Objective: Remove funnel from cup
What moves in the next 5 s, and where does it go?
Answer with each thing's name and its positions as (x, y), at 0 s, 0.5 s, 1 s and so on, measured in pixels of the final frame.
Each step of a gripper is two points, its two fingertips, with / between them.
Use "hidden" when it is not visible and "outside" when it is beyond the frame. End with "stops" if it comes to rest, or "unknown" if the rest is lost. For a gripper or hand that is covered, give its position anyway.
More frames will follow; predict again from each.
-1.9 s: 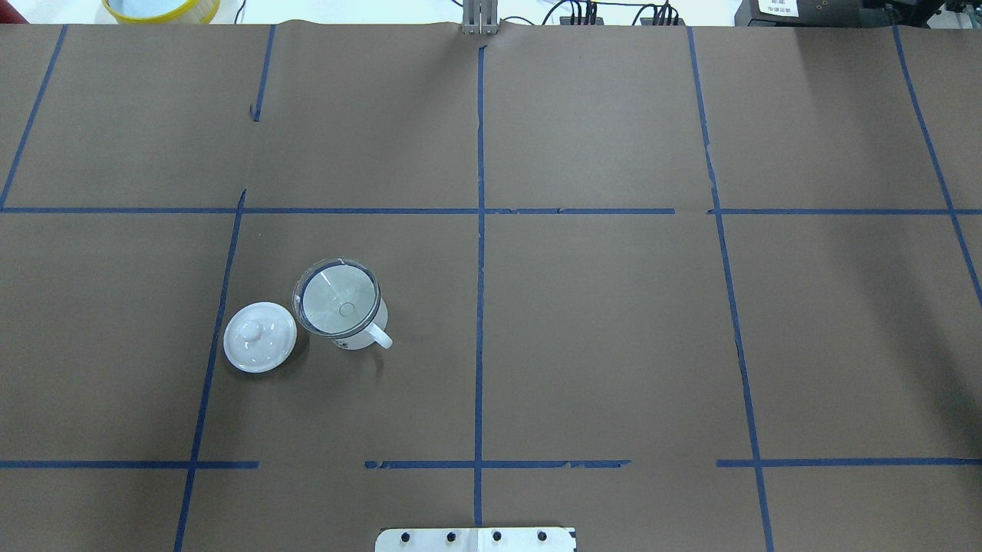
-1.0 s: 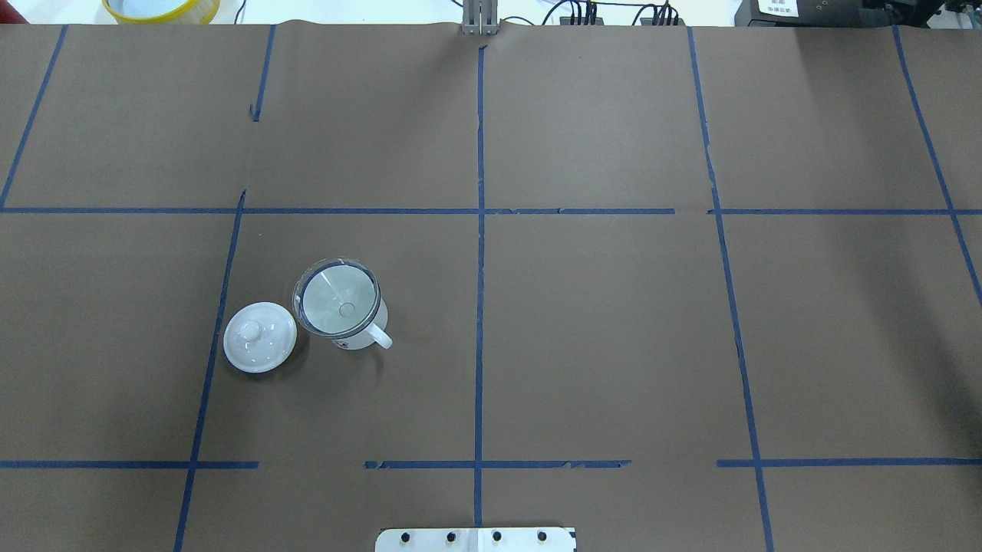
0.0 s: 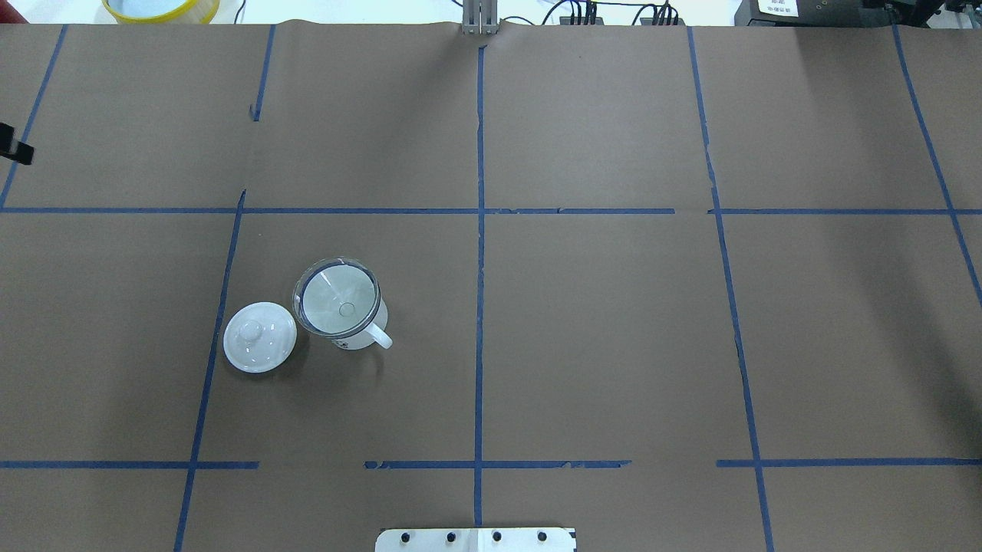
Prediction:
clear glass funnel: (338, 299) (338, 299) (338, 299) (338, 299) (338, 299) (335, 301) (310, 282) (303, 220) (318, 133) (331, 102) (338, 109)
robot's left gripper: outside/(32, 159) (210, 198)/(278, 188) (330, 262)/(393, 250) (352, 291)/(402, 283) (366, 295)/(390, 291) (378, 293)/(380, 292) (350, 268)/(353, 267) (336, 142)/(338, 140) (337, 72)/(337, 69) (335, 66)/(335, 64) (334, 82)/(337, 69)

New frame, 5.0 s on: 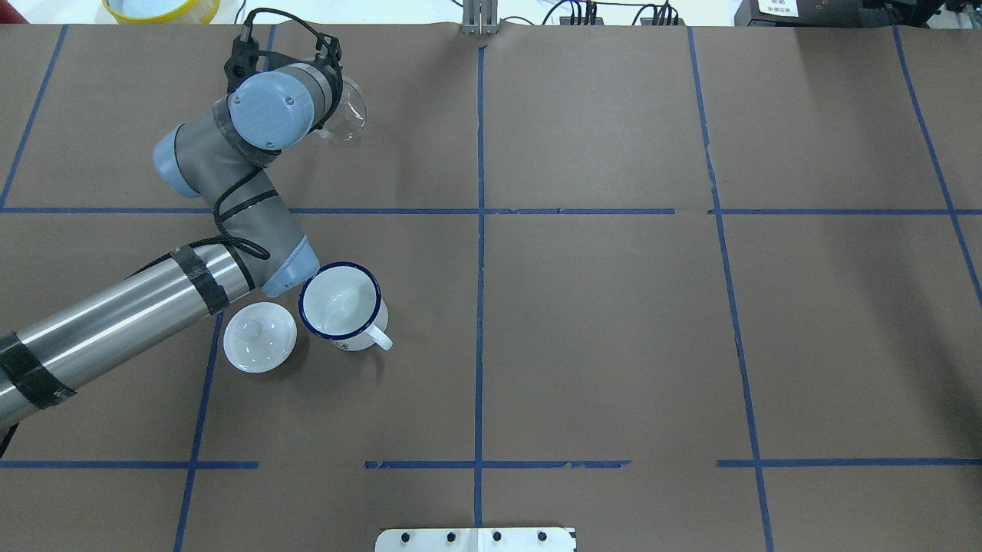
clear glass funnel: (338, 109) (334, 109) (330, 107) (327, 106) (324, 105) (321, 105) (317, 103) (313, 101) stops
robot's left gripper: (334, 82)/(336, 69) (321, 95)/(337, 57) (252, 147)/(305, 121) (178, 222)/(240, 221) (192, 298)/(252, 295) (216, 324)/(274, 320) (233, 327)/(276, 325) (243, 324)/(282, 322) (244, 324)/(280, 322) (239, 327)/(275, 325) (246, 327)/(268, 326)

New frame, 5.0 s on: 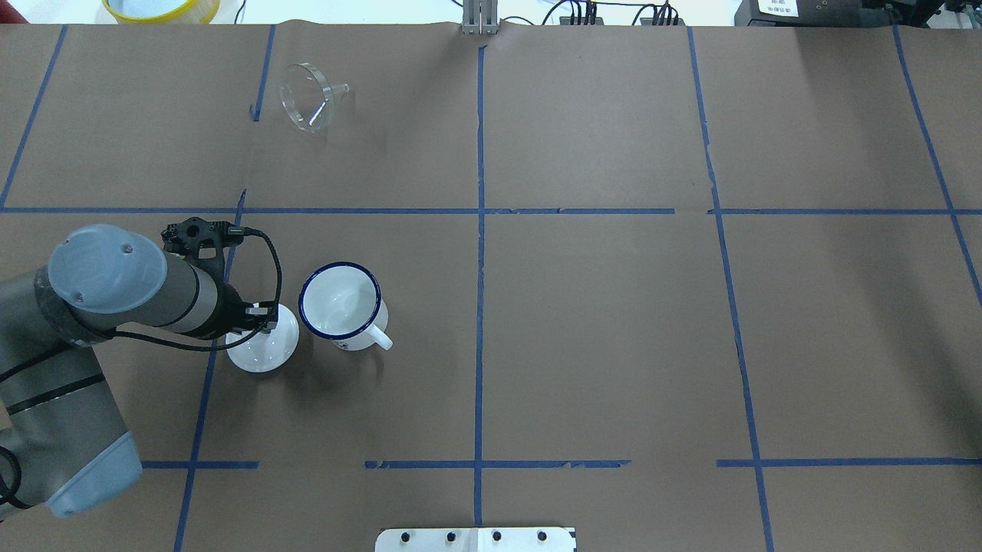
white lid with knob: (262, 337) (260, 319) (258, 301) (314, 283) (325, 290) (331, 299) stops
robot's left gripper: (246, 328)/(268, 326) (221, 315)/(246, 314) (248, 282)/(274, 280) (299, 270)/(325, 268) (310, 278)/(335, 276) (316, 287)/(341, 284) (320, 289)/(345, 286) (322, 287)/(347, 285) (321, 287)/(349, 284) (286, 279)/(351, 275) (120, 213)/(185, 226)

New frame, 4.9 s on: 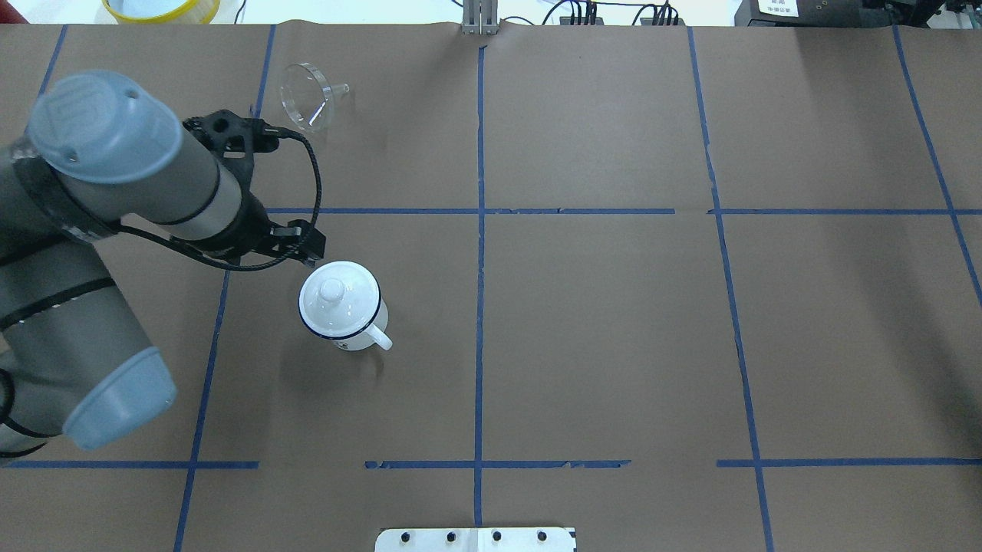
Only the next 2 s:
robot's left gripper: (189, 234)/(255, 242) outside/(13, 203) outside outside outside

